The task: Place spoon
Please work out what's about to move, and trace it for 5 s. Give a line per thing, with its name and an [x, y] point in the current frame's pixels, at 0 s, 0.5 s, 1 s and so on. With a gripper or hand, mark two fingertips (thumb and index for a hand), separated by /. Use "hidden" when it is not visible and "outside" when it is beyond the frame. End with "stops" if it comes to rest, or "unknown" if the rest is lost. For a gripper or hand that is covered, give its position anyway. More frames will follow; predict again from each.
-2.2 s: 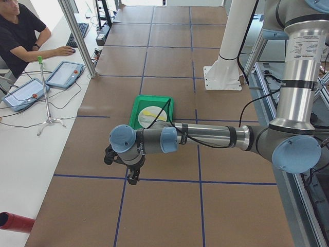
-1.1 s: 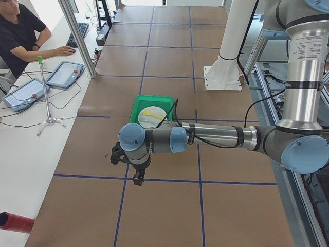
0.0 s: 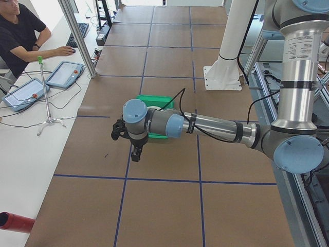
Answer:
hand on the left: [70, 48]/[75, 50] [70, 48]/[75, 50] [70, 48]/[75, 50] [70, 48]/[75, 50] [69, 47]/[74, 48] [65, 44]/[70, 44] [61, 41]/[66, 40] outside outside outside outside
robot's left gripper: [140, 147]/[146, 132] [146, 129]/[151, 117] [153, 121]/[157, 110] [152, 117]/[156, 108] [152, 117]/[156, 109] [151, 118]/[155, 110] [152, 119]/[156, 111] [153, 118]/[156, 112] [153, 118]/[156, 112] [154, 119]/[157, 114] [155, 117]/[156, 115]

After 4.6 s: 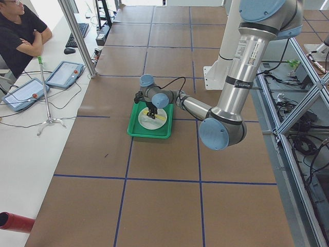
yellow plastic spoon: [154, 115] [154, 113] [153, 108] [153, 103] [153, 100] [154, 101] stops
robot's left gripper: [154, 119]/[157, 114] [155, 117]/[156, 115] [154, 113]/[155, 111] [153, 103]/[153, 101] [153, 102]/[153, 100] [154, 103]/[154, 102] [156, 104]/[156, 102] [156, 104]/[156, 102] [156, 104]/[156, 101] [147, 97]/[148, 93] [133, 105]/[134, 99]

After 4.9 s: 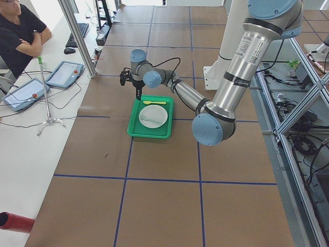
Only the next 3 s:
robot's left gripper: [136, 102]/[137, 97] [120, 124]/[123, 115] [108, 161]/[114, 148] [115, 180]/[122, 162] [128, 186]/[135, 167] [132, 188]/[138, 169] [133, 189]/[138, 170]

